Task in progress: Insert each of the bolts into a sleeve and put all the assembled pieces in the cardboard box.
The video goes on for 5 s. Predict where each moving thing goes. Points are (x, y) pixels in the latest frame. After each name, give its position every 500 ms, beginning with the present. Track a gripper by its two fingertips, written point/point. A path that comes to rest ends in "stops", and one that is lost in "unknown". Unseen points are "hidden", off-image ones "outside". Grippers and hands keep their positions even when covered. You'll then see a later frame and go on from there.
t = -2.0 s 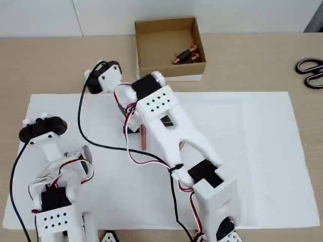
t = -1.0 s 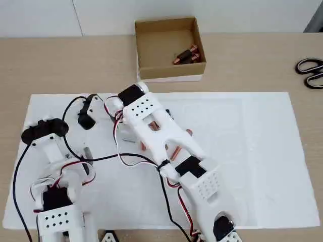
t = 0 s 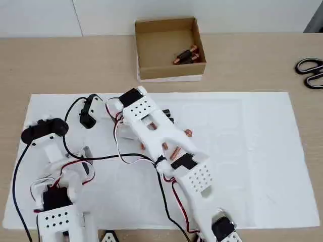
black sleeve: hidden hidden hidden hidden (215, 143) (213, 140) (211, 140) (210, 143) (208, 143) stops
left gripper: (68, 153)/(87, 146) (68, 153)/(87, 146) (68, 153)/(87, 146) (68, 153)/(87, 147) (68, 153)/(87, 148) (68, 153)/(87, 148) (69, 154)/(88, 150) (70, 157)/(90, 153) stops
right gripper: (131, 134)/(137, 125) (133, 130)/(139, 122) (136, 112)/(143, 105) (177, 90)/(186, 86) (201, 125)/(211, 121) (207, 142)/(218, 138) (206, 142)/(217, 138) (205, 145)/(215, 140) (203, 145)/(214, 141) stops

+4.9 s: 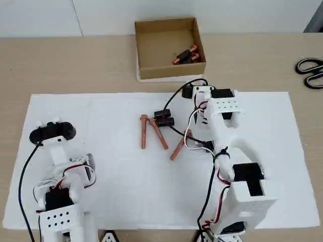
black sleeve: (208, 146) (208, 146) (209, 146) (216, 145) (232, 142) (238, 142) stops
left gripper: (71, 158)/(90, 154) (71, 158)/(90, 154) (71, 158)/(90, 154) (69, 152)/(88, 148) (64, 139)/(82, 134) (77, 122)/(96, 119) (102, 104)/(122, 103) (127, 107)/(146, 108) (139, 120)/(156, 122) (138, 122)/(154, 123) (138, 123)/(153, 124)
right gripper: (203, 148)/(215, 143) (203, 148)/(214, 144) (203, 148)/(214, 144) (211, 147)/(221, 143) (226, 143)/(237, 140) (233, 143)/(244, 140) stops

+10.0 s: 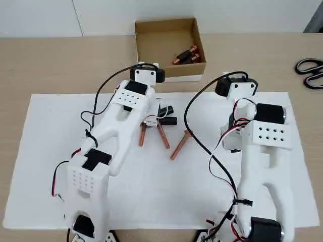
black sleeve: (236, 146) (236, 146) hidden (228, 111) (235, 122) (228, 126) (209, 120) (208, 120) (195, 126) (180, 131) (185, 132)
copper bolt: (144, 130) (141, 115) (130, 92) (123, 94) (122, 99) (122, 99) (123, 61) (100, 72) (103, 103) (122, 104) (125, 99)
left gripper: (142, 122)/(148, 123) (139, 107)/(145, 109) (127, 84)/(134, 85) (120, 87)/(126, 87) (119, 92)/(125, 92) (119, 92)/(125, 92) (119, 59)/(126, 59) (96, 74)/(107, 73) (98, 105)/(110, 104) (117, 106)/(128, 105) (121, 100)/(132, 99)
right gripper: (230, 147)/(241, 144) (230, 147)/(241, 144) (228, 136)/(239, 134) (223, 115)/(235, 113) (226, 123)/(241, 118) (219, 126)/(234, 123) (200, 118)/(214, 113) (199, 118)/(212, 113) (186, 124)/(199, 118) (171, 130)/(184, 123) (176, 131)/(189, 124)

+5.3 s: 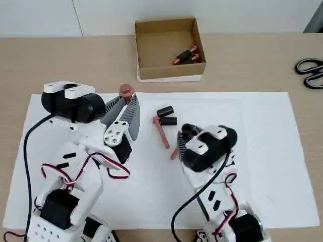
black sleeve: (188, 132) (179, 134) (173, 135) (166, 140) (163, 143) (161, 145) stops
copper bolt: (127, 95) (135, 98) (145, 101) (150, 104) (151, 107) (152, 110) (154, 113) (156, 115) (157, 117) stops
left gripper: (123, 97)/(134, 95) (131, 100)/(142, 98) (140, 103)/(152, 102) (145, 105)/(156, 104) (145, 108)/(157, 107) (147, 111)/(158, 110) (149, 113)/(160, 114) (151, 116)/(162, 118) (151, 118)/(162, 119) stops
right gripper: (179, 132)/(192, 125) (171, 134)/(184, 128) (165, 135)/(178, 129) (158, 140)/(171, 133) (155, 145)/(168, 136) (154, 147)/(166, 138) stops

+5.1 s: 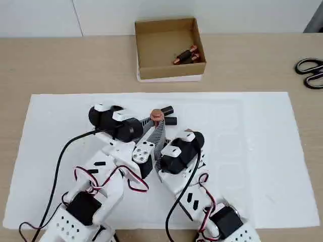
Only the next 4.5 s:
black sleeve: (161, 147) (160, 147) (160, 147) (160, 147) (160, 147) (160, 147) (160, 146) (176, 118) (201, 70) (207, 35)
copper bolt: (157, 119) (157, 122) (156, 124) (157, 129) (157, 135) (158, 140) (159, 143) hidden hidden (203, 26)
left gripper: (151, 119)/(163, 121) (151, 122)/(163, 123) (150, 124)/(162, 126) (150, 129)/(163, 130) (149, 134)/(164, 135) (145, 133)/(167, 138) (115, 124)/(140, 124) (68, 124)/(91, 125) (22, 133)/(41, 142) outside
right gripper: (154, 149)/(166, 140) (153, 148)/(166, 140) (153, 148)/(166, 140) (153, 148)/(166, 139) (153, 147)/(166, 139) (153, 147)/(166, 139) (153, 146)/(166, 139) (168, 118)/(182, 111) (195, 73)/(207, 66) (200, 38)/(213, 32)

